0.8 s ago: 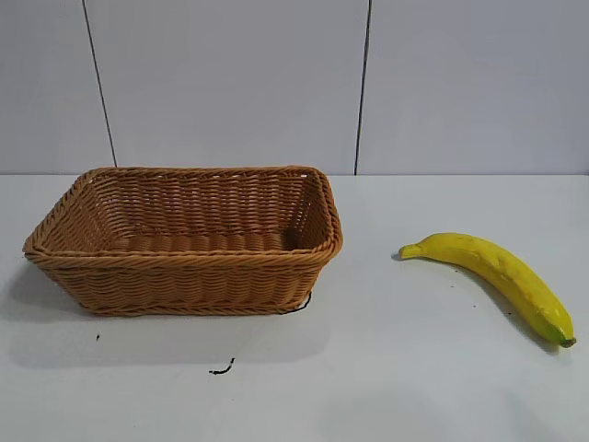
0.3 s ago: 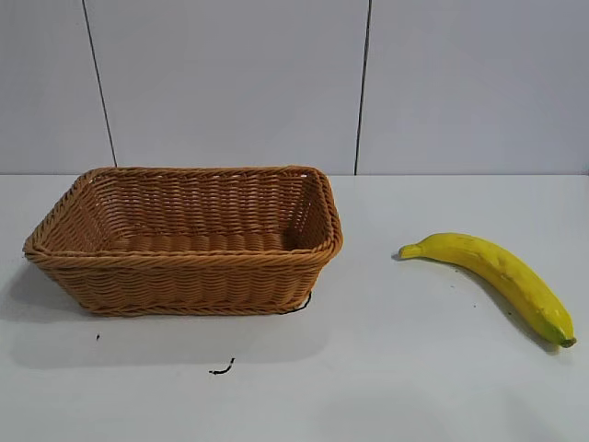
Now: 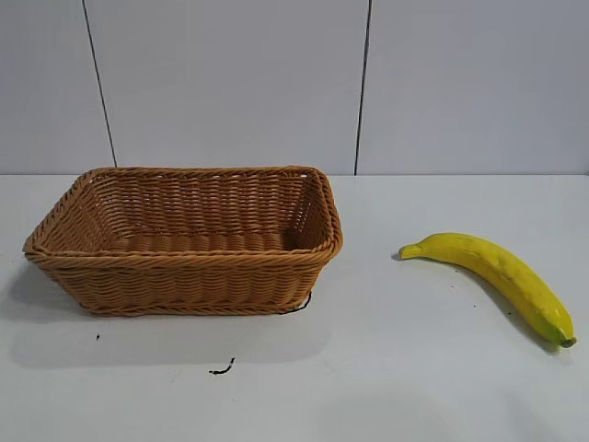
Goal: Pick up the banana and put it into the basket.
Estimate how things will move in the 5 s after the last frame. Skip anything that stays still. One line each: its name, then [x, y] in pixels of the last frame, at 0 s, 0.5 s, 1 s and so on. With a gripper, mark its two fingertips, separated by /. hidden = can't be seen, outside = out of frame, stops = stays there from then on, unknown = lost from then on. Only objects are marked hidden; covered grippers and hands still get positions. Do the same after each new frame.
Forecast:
yellow banana: [501, 274] [501, 274] [501, 274] [501, 274] [501, 274] [501, 274] [501, 274] [498, 276] [510, 207] [486, 120] [377, 113]
black robot gripper: outside outside outside [504, 193]/[575, 182] [496, 213]/[565, 202] [480, 247]/[547, 237] [465, 282]/[530, 272] [484, 292]/[526, 278] [501, 225]/[541, 209] [475, 138]/[518, 120] [371, 132]/[408, 113]

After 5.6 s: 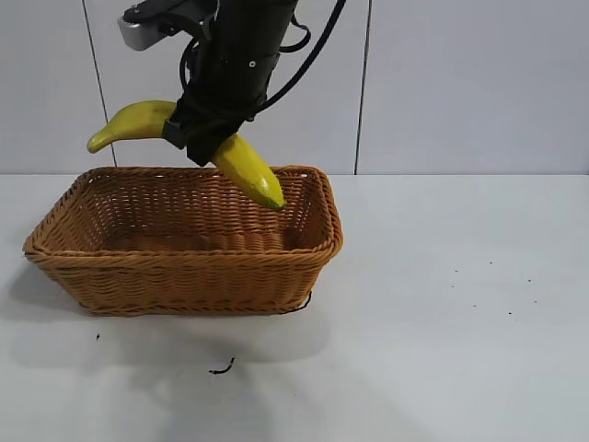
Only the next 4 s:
yellow banana: [197, 146] [196, 188] [196, 235] [195, 244] stops
black robot gripper: [200, 166]/[225, 146] [199, 206]/[224, 184] [186, 215]/[237, 169] [280, 167]/[345, 141] [395, 142]/[471, 131] [488, 147]/[567, 144] [528, 200]/[587, 196] outside outside

